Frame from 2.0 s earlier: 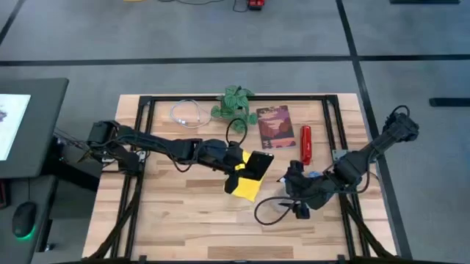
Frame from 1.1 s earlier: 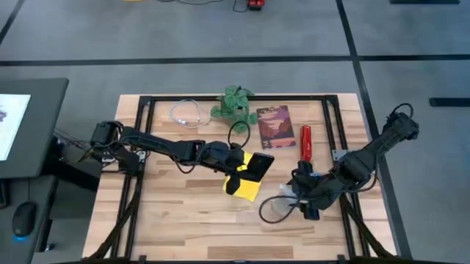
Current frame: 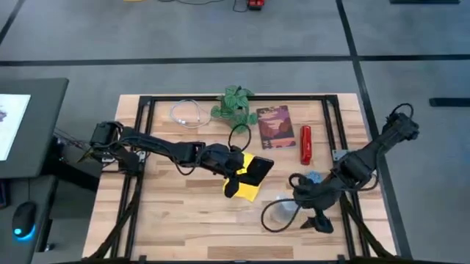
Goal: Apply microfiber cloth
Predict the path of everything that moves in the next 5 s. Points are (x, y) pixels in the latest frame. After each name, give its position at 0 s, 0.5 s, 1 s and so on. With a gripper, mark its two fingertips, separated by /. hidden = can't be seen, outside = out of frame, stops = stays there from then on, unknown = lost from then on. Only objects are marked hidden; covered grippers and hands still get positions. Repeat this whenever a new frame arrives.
clear spray bottle: (286, 208) (282, 209) (281, 209) (280, 211) stops
right gripper: (300, 227)/(292, 196) (297, 229)/(288, 196) (293, 218)/(285, 189) (291, 214)/(288, 187) (290, 221)/(285, 195) (280, 220)/(276, 194) (273, 223)/(272, 197) (270, 225)/(269, 201) (269, 225)/(266, 203) (270, 224)/(267, 204) (275, 221)/(273, 202)

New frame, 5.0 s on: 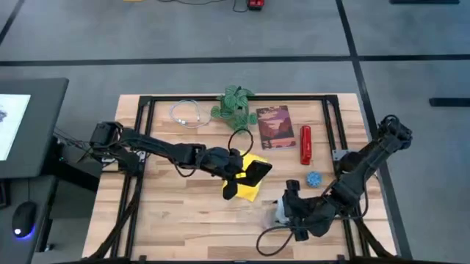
black smartphone: (255, 173) (244, 169) (244, 170) (244, 171) (244, 170) (244, 170) (242, 169) (230, 167) (221, 169) (212, 172) (205, 174)
yellow microfiber cloth: (245, 176) (245, 176) (245, 176) (245, 176) (245, 176) (245, 176) (245, 176) (229, 178) (222, 179) (217, 179) (214, 180)
clear spray bottle: (278, 213) (286, 203) (291, 198) (294, 192) (297, 187) (299, 182) stops
left gripper: (253, 180)/(250, 183) (242, 175)/(239, 177) (241, 176)/(239, 178) (241, 176)/(239, 178) (241, 176)/(239, 177) (241, 175)/(239, 177) (240, 175)/(238, 177) (228, 173)/(226, 174) (220, 174)/(217, 176) (212, 176)/(210, 178) (206, 178)/(203, 180)
right gripper: (275, 221)/(273, 202) (283, 211)/(282, 192) (288, 204)/(287, 185) (293, 197)/(291, 178) (297, 192)/(296, 171) (302, 187)/(301, 164) (287, 179)/(290, 155) (259, 179)/(258, 163) (244, 176)/(243, 164) (233, 172)/(232, 162) (224, 168)/(224, 161)

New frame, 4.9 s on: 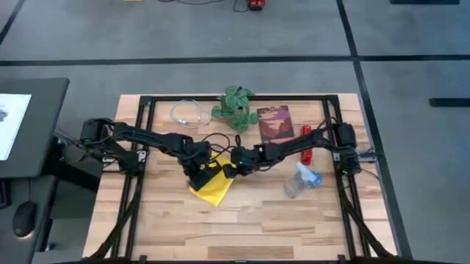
black smartphone: (206, 175) (205, 174) (204, 174) (205, 171) (206, 170) (207, 167) (208, 163) (210, 159) (215, 153) (217, 151) (219, 149)
yellow microfiber cloth: (214, 180) (213, 180) (213, 179) (214, 176) (216, 172) (218, 168) (219, 164) (220, 159) (227, 148) (226, 155) (227, 159)
left gripper: (206, 178)/(203, 180) (206, 178)/(203, 179) (205, 177)/(202, 179) (206, 176)/(203, 178) (207, 175)/(204, 177) (209, 173)/(206, 175) (211, 169)/(208, 171) (213, 165)/(210, 167) (217, 161)/(214, 164) stops
right gripper: (224, 169)/(224, 161) (225, 167)/(225, 160) (225, 164)/(225, 160) (222, 164)/(222, 160) (219, 164)/(219, 160) (217, 163)/(217, 160) (214, 160)/(214, 157) (210, 156)/(210, 153) (218, 145)/(218, 142) (217, 157)/(217, 154) (219, 161)/(219, 158)

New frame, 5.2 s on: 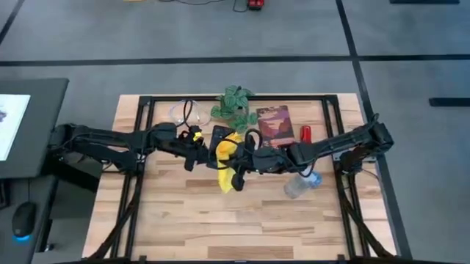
black smartphone: (220, 147) (219, 140) (220, 142) (219, 140) (220, 137) (218, 144) (217, 146) stops
yellow microfiber cloth: (228, 160) (236, 149) (235, 155) (229, 149) (233, 151) (231, 142) (227, 146) (223, 150) (223, 151) (224, 147) (223, 147)
right gripper: (220, 162)/(220, 159) (231, 160)/(231, 157) (236, 146)/(236, 143) (222, 156)/(222, 153) (227, 159)/(227, 156) (219, 138)/(219, 135) (216, 145)/(216, 142) (213, 152)/(213, 149) (214, 155)/(214, 152) (213, 146)/(213, 143) (211, 145)/(211, 142)

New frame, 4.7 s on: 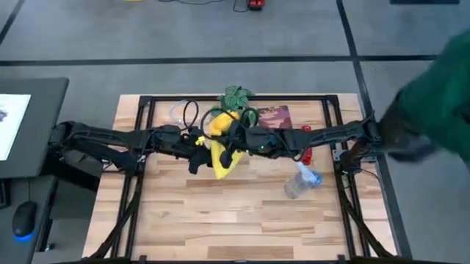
black smartphone: (217, 148) (217, 148) (218, 149) (218, 146) (220, 144) (221, 140) (220, 132) (220, 129) stops
yellow microfiber cloth: (225, 144) (221, 149) (226, 143) (225, 149) (231, 143) (233, 153) (228, 153) (228, 151) (225, 148) (227, 145) (228, 143)
left gripper: (217, 158)/(214, 161) (217, 158)/(214, 161) (218, 159)/(215, 161) (218, 156)/(215, 158) (219, 155)/(216, 157) (220, 151)/(217, 153) (220, 143)/(217, 146) (220, 141)/(217, 144) stops
right gripper: (211, 139)/(211, 136) (210, 150)/(210, 147) (216, 144)/(216, 141) (215, 153)/(215, 150) (223, 147)/(223, 144) (224, 155)/(224, 153) (220, 160)/(220, 157) (221, 153)/(221, 150) (216, 149)/(216, 146) (218, 145)/(218, 142) (219, 140)/(219, 137)

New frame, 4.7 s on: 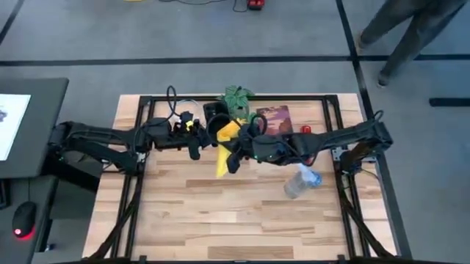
black smartphone: (219, 124) (218, 129) (218, 134) (218, 139) (218, 145) (218, 151) (218, 152) (219, 151) (220, 147) stops
yellow microfiber cloth: (228, 144) (228, 142) (228, 140) (227, 141) (225, 143) (223, 145) (222, 148) (226, 146) (237, 144) (236, 136) (227, 146)
left gripper: (220, 136)/(217, 139) (219, 141)/(216, 144) (218, 146)/(216, 148) (218, 150)/(215, 153) (218, 155)/(215, 158) (218, 160)/(215, 163) (218, 161)/(215, 164) (219, 160)/(216, 163) (220, 157)/(217, 160) stops
right gripper: (220, 144)/(220, 141) (219, 138)/(219, 135) (218, 132)/(218, 129) (216, 131)/(216, 128) (214, 134)/(214, 131) (213, 137)/(213, 134) (210, 144)/(210, 141) (216, 141)/(216, 138) (230, 146)/(230, 143) (229, 136)/(229, 133) (216, 140)/(216, 137)

